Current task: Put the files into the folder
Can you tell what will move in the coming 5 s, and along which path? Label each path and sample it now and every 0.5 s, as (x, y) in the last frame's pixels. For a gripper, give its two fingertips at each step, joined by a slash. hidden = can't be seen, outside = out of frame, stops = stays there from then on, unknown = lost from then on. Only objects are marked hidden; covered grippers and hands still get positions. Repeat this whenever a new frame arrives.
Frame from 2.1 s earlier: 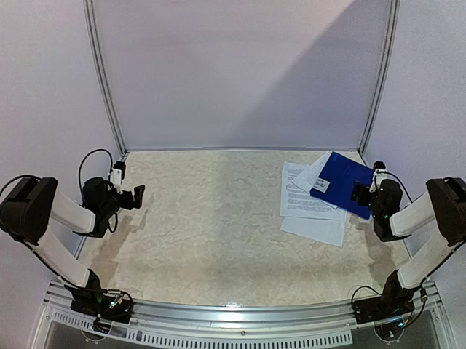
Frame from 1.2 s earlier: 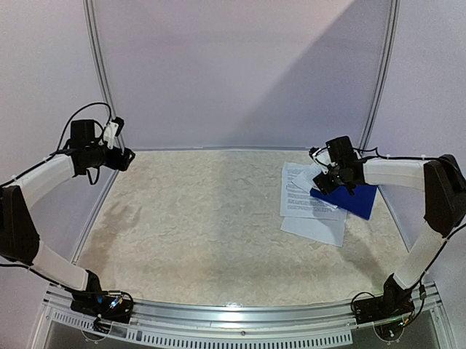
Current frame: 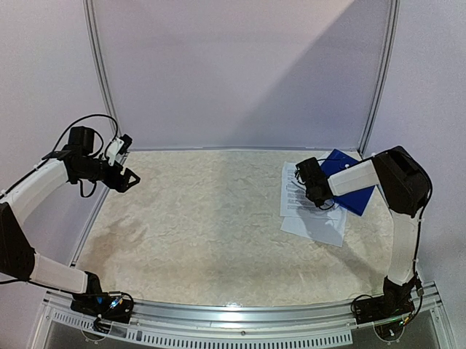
blue folder: (342, 182) (340, 172) (316, 144) (235, 192) (201, 210) (199, 212) (198, 212) (197, 213) (194, 216) (190, 220) (190, 219)
robot's left gripper: (122, 169)/(139, 180) (123, 169)/(140, 181) (122, 171)/(139, 183) (120, 170)/(138, 182) (180, 157)/(193, 179) (224, 190)/(230, 219) (232, 202)/(229, 232) (217, 198)/(213, 225) (238, 189)/(241, 216) (229, 207)/(227, 236) (226, 214)/(224, 224)
robot's right gripper: (323, 188)/(327, 182) (333, 175)/(333, 175) (313, 124)/(313, 124) (223, 194)/(223, 194) (194, 227)/(194, 227) (192, 232)/(192, 232) (193, 236)/(193, 235) (194, 237)/(193, 237) (189, 241)/(189, 241) (187, 244)/(186, 244) (186, 244)/(185, 244)

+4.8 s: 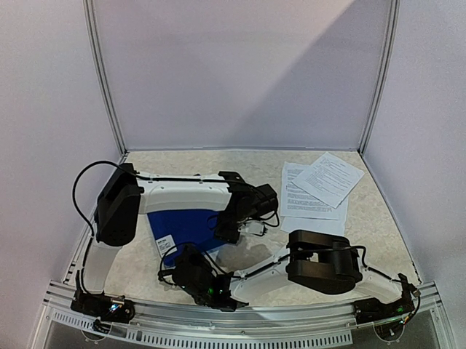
blue folder: (189, 220) (192, 217) (197, 204) (199, 202) (201, 202) (202, 201) (203, 198) (202, 196) (201, 194) (192, 189) (179, 189)
robot's left gripper: (226, 214)/(221, 235) (227, 212)/(227, 213) (222, 207)/(222, 208) (222, 201)/(222, 202) (222, 204)/(222, 205) (226, 202)/(226, 203) (218, 186)/(218, 186) (212, 172)/(212, 173) (208, 167)/(208, 167) (164, 149)/(165, 149) (137, 165)/(137, 165)
robot's right gripper: (186, 245)/(186, 244) (188, 241)/(188, 240) (200, 232)/(192, 221) (212, 235)/(208, 221) (203, 243)/(202, 224) (204, 240)/(205, 218) (220, 250)/(227, 227) (212, 248)/(223, 218) (214, 239)/(219, 218) (228, 227)/(228, 224) (231, 227)/(231, 225)

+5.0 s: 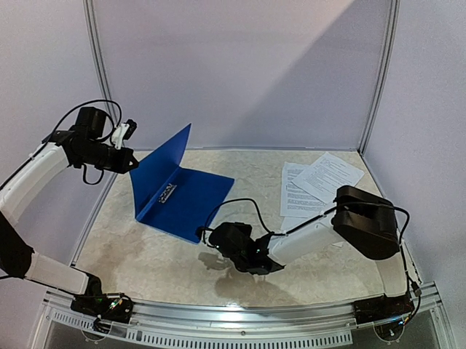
blue folder: (178, 189) (187, 185) (190, 183) (189, 184) (188, 184) (191, 193) (199, 201) (204, 217) (214, 219) stops
robot's left gripper: (137, 165)/(137, 165) (146, 148)/(146, 148) (146, 138)/(146, 138) (146, 137)/(146, 137) (145, 137)/(145, 137) (122, 148)/(128, 143) (98, 165)/(117, 162) (140, 168)/(156, 176) (141, 188)/(161, 198) (150, 197)/(160, 197) (155, 193)/(160, 192)
robot's right gripper: (230, 226)/(231, 225) (233, 196)/(243, 188) (251, 202)/(273, 212) (240, 203)/(256, 221) (236, 210)/(241, 219) (239, 210)/(239, 210) (255, 207)/(255, 207) (270, 219)/(270, 219) (284, 231)/(285, 232) (287, 241)/(293, 244) (284, 202)/(301, 202)

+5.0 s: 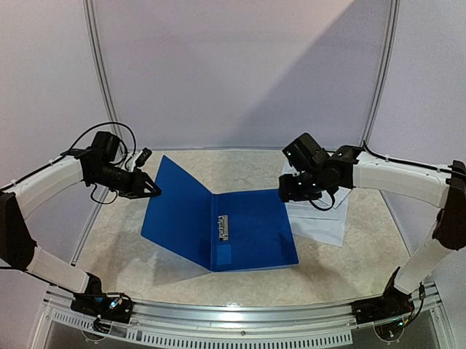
robot's right gripper: (279, 194)/(296, 193) (227, 223)/(232, 224) (218, 232)/(222, 233) (222, 235)/(225, 236) (220, 237)/(223, 238) (220, 238)/(222, 239) (218, 238)/(219, 238) (221, 239)/(221, 239) (222, 237)/(222, 238) (219, 226)/(223, 224) (211, 244)/(210, 236)

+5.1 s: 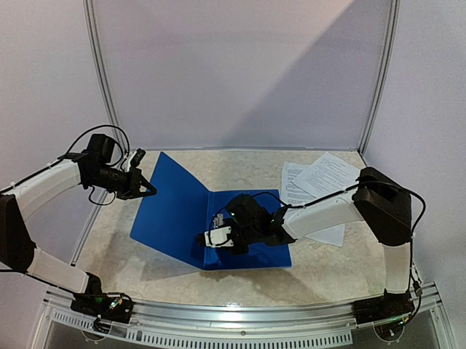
blue folder: (208, 220) (208, 220) (208, 220) (206, 218) (206, 218) (205, 218) (205, 219) (204, 219) (203, 221) (203, 224) (202, 229)
robot's right gripper: (216, 244)/(215, 237) (215, 238)/(215, 231) (216, 235)/(216, 232) (217, 234)/(216, 232) (217, 234)/(217, 233) (216, 235)/(216, 235) (216, 239)/(216, 239) (213, 242)/(213, 242) (212, 243)/(212, 241) (213, 248)/(213, 247) (211, 255)/(211, 250)

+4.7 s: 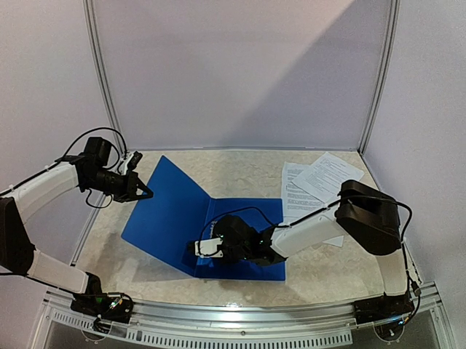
robot's right gripper: (212, 250)/(212, 247) (211, 260)/(211, 254) (218, 263)/(218, 258) (218, 266)/(218, 259) (210, 258)/(209, 252) (214, 255)/(213, 250) (208, 247)/(207, 241) (210, 249)/(210, 246) (210, 251)/(210, 249) stops

